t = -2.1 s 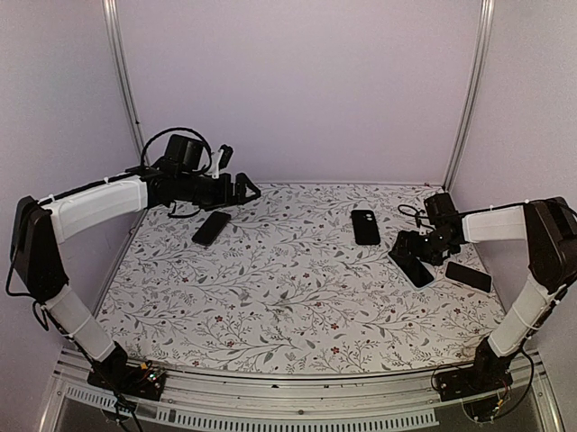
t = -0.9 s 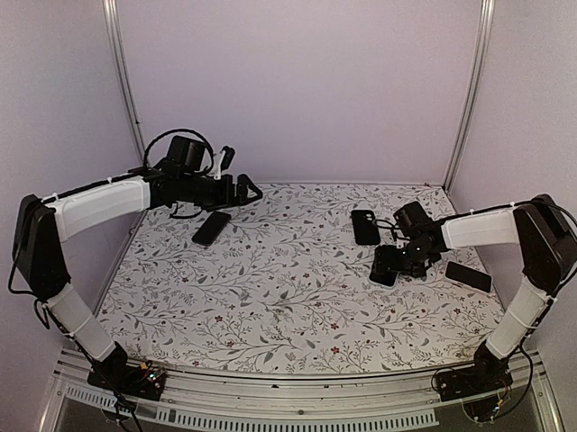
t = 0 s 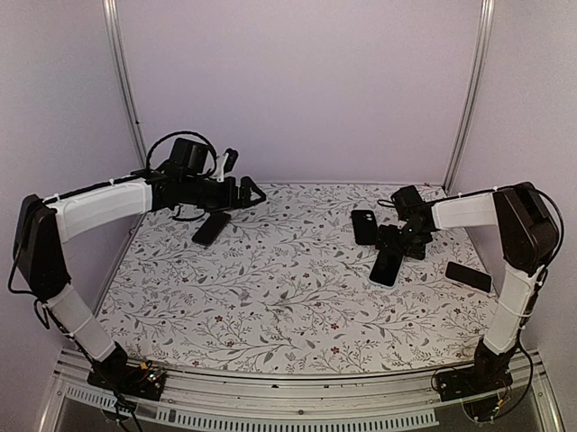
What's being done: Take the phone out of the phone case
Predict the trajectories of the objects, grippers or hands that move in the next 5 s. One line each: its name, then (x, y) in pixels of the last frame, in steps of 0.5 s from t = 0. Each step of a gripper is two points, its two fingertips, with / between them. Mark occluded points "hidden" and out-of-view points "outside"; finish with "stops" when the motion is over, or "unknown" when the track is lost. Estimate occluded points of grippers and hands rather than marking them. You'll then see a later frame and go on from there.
blue phone with black screen: (387, 267) (380, 268) (376, 270) (376, 270) (366, 264) (349, 246) (331, 239) (322, 237) (323, 233) (324, 231) (324, 227)
light blue phone case: (387, 268) (380, 269) (376, 271) (376, 271) (366, 265) (349, 247) (331, 240) (322, 238) (323, 234) (324, 231) (324, 227)
robot's left gripper: (240, 204)/(265, 198) (243, 207)/(268, 202) (246, 211)/(271, 206) (250, 212)/(275, 205) (257, 226)/(280, 216) (289, 250)/(310, 242) (305, 251)/(326, 243) (314, 247)/(326, 242) (317, 243)/(326, 239) (322, 244)/(324, 243) (320, 242)/(322, 241)
robot's right gripper: (378, 246)/(408, 254) (363, 250)/(394, 253) (363, 253)/(391, 254) (361, 256)/(386, 256) (351, 247)/(374, 249) (330, 220)/(353, 225) (314, 216)/(337, 223) (304, 213)/(327, 220) (312, 202)/(336, 210) (314, 202)/(339, 210) (313, 194)/(344, 202)

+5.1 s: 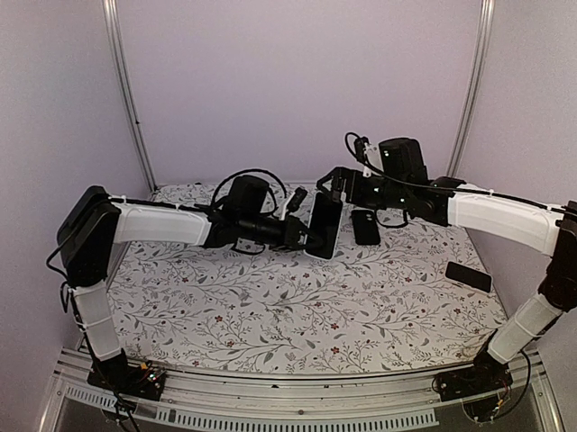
blue phone with black screen: (324, 226) (314, 218) (313, 210) stops
light blue phone case: (324, 226) (314, 218) (313, 210) stops
robot's left gripper: (318, 243)/(320, 242) (307, 237)/(308, 236) (307, 229)/(307, 229) stops
robot's right gripper: (319, 184)/(347, 192) (345, 168)/(363, 172) (347, 180)/(354, 182) (342, 185)/(345, 188) (341, 186)/(344, 189) (340, 183)/(344, 186) (345, 187)/(350, 193) (346, 181)/(349, 184) (340, 186)/(344, 190) stops

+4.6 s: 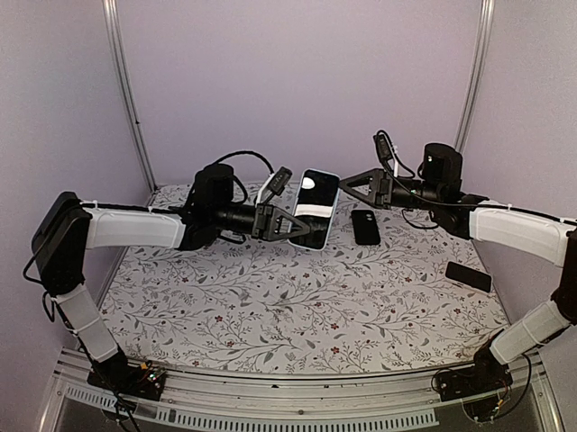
blue phone with black screen: (314, 210) (314, 211) (316, 209) (318, 204) (319, 197) stops
light blue phone case: (314, 210) (314, 211) (316, 209) (318, 204) (319, 197) stops
robot's left gripper: (309, 231)/(309, 231) (309, 232)/(309, 232) (311, 231)/(311, 231) (310, 229)/(310, 229) (315, 220)/(315, 220) (310, 219)/(310, 219) stops
robot's right gripper: (340, 185)/(344, 189) (339, 186)/(343, 191) (342, 185)/(345, 190) (343, 185)/(346, 190) (343, 196)/(347, 201) (352, 177)/(356, 180) (345, 179)/(350, 182) stops

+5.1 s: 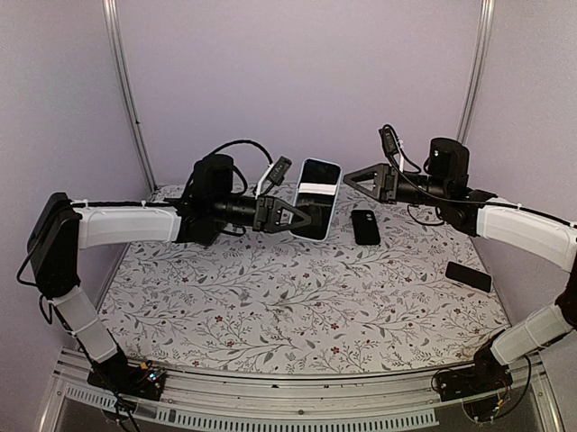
blue phone with black screen: (316, 200) (316, 203) (316, 205) (315, 207) (313, 208) (316, 211) (319, 213) (319, 211) (319, 210) (322, 214) (325, 222)
light blue phone case: (316, 200) (316, 203) (316, 205) (315, 207) (313, 208) (316, 211) (319, 213) (319, 211) (320, 210) (322, 214) (325, 222)
robot's left gripper: (310, 221)/(310, 221) (311, 223)/(311, 224) (312, 226)/(312, 226) (310, 227)/(311, 228) (308, 228)/(308, 228) (309, 230)/(309, 230) (314, 234)/(314, 235) (313, 226)/(312, 226) (312, 227)/(312, 227) (311, 215)/(313, 214) (299, 222)/(309, 221)
robot's right gripper: (344, 180)/(349, 184) (343, 179)/(348, 184) (344, 180)/(347, 184) (341, 183)/(345, 187) (340, 185)/(342, 188) (339, 186)/(341, 189) (335, 193)/(337, 197) (338, 184)/(340, 188) (333, 192)/(334, 194) (334, 196)/(335, 197) (337, 205)/(338, 205)

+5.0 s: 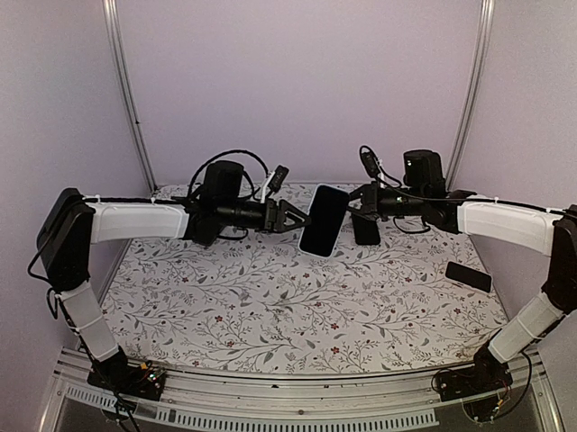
blue phone with black screen: (325, 221) (328, 226) (327, 240) (326, 240) (323, 247) (317, 258) (311, 265) (309, 274) (304, 263) (282, 229) (252, 219)
light blue phone case: (325, 221) (328, 226) (328, 239) (328, 239) (326, 245) (319, 255) (310, 259) (314, 258) (324, 242) (359, 222) (386, 208)
robot's left gripper: (300, 222)/(309, 220) (292, 217)/(307, 217) (304, 215)/(321, 208) (311, 230)/(326, 215) (307, 243)/(318, 228) (300, 256)/(307, 243) (297, 264)/(301, 256) (294, 273)/(295, 271) (289, 262)/(290, 260) (272, 229)/(274, 228) (243, 212)/(245, 214)
robot's right gripper: (337, 204)/(338, 205) (341, 209)/(342, 210) (340, 224)/(342, 224) (338, 218)/(340, 217) (330, 230)/(332, 229) (318, 242)/(320, 240) (305, 252)/(307, 251) (313, 248)/(315, 247) (332, 220)/(334, 219) (369, 202)/(371, 202) (397, 189)/(398, 189)

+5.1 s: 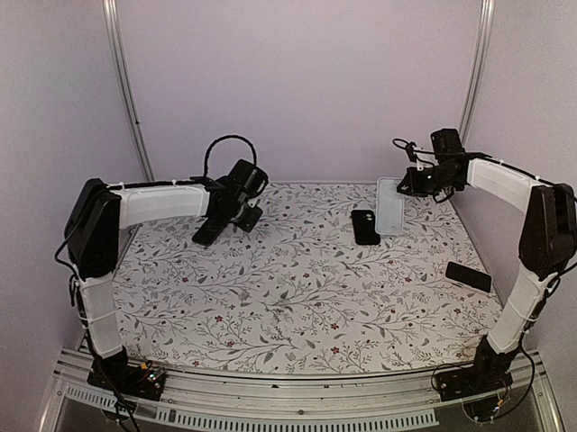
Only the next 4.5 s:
blue phone with black screen: (248, 218) (249, 230) (249, 239) (247, 243) (246, 246) (248, 247) (245, 237) stops
light blue phone case: (389, 206) (398, 215) (399, 217) (397, 221) (396, 225) stops
robot's left gripper: (242, 213)/(244, 214) (243, 219)/(244, 220) (246, 223)/(247, 225) (245, 226)/(248, 231) (240, 233)/(246, 244) (241, 231)/(251, 246) (242, 219)/(264, 241) (250, 205)/(279, 218) (254, 207)/(283, 213) (253, 210)/(281, 215)
robot's right gripper: (399, 189)/(400, 190) (408, 201)/(409, 201) (405, 205)/(406, 205) (402, 210)/(403, 210) (400, 213)/(403, 213) (397, 213)/(404, 215) (397, 206)/(418, 211) (414, 211)/(441, 219) (462, 235)/(486, 252) (477, 251)/(498, 271)

